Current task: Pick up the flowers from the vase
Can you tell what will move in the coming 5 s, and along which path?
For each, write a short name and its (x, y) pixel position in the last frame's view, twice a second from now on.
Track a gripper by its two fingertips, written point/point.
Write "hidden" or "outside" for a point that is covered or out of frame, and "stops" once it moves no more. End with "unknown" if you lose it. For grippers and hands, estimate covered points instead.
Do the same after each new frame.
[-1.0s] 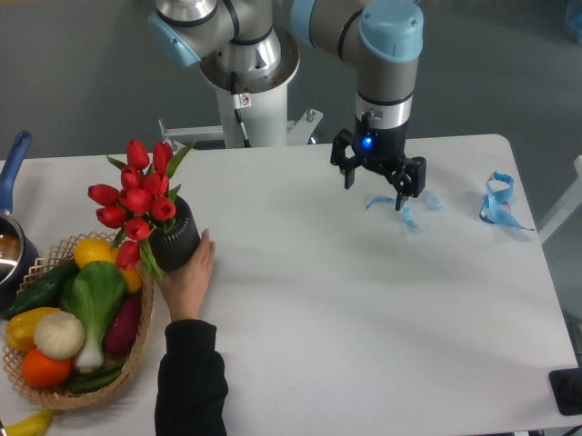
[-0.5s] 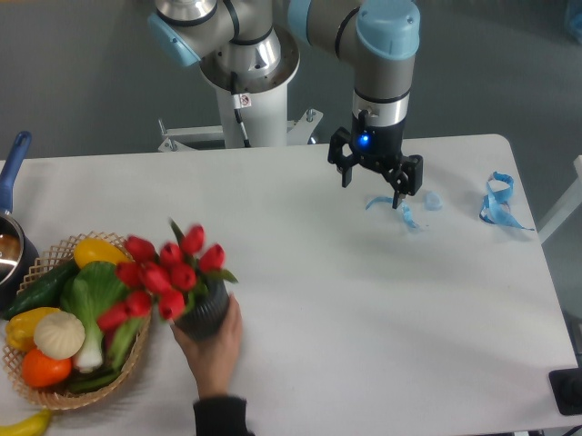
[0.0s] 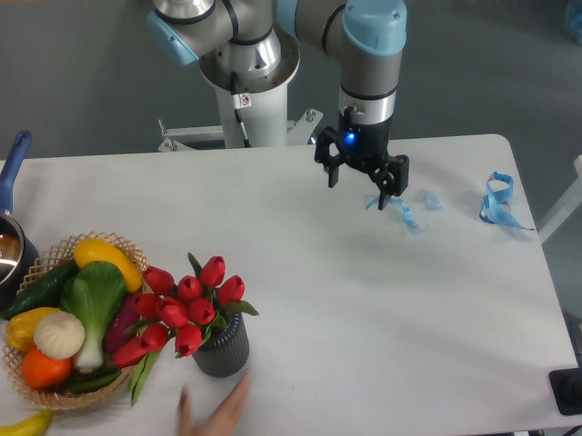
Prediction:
red tulip bouquet: (185, 315) (185, 315) (185, 315) (185, 315) (184, 314) (175, 311) (180, 300) (202, 257) (224, 225) (249, 209) (314, 228)
dark gray ribbed vase: (219, 341) (219, 341) (219, 341) (219, 341) (219, 340) (217, 338) (216, 334) (215, 327) (216, 321) (214, 317) (214, 316)
gripper: (378, 204)/(333, 184) (325, 237)/(279, 212) (261, 303)/(221, 263) (242, 326)/(204, 281) (217, 335)/(181, 287) (183, 316)/(182, 315) (190, 306)/(190, 306) (208, 263)/(208, 263) (222, 248)/(222, 248) (233, 230)/(233, 230) (332, 230)/(332, 230)

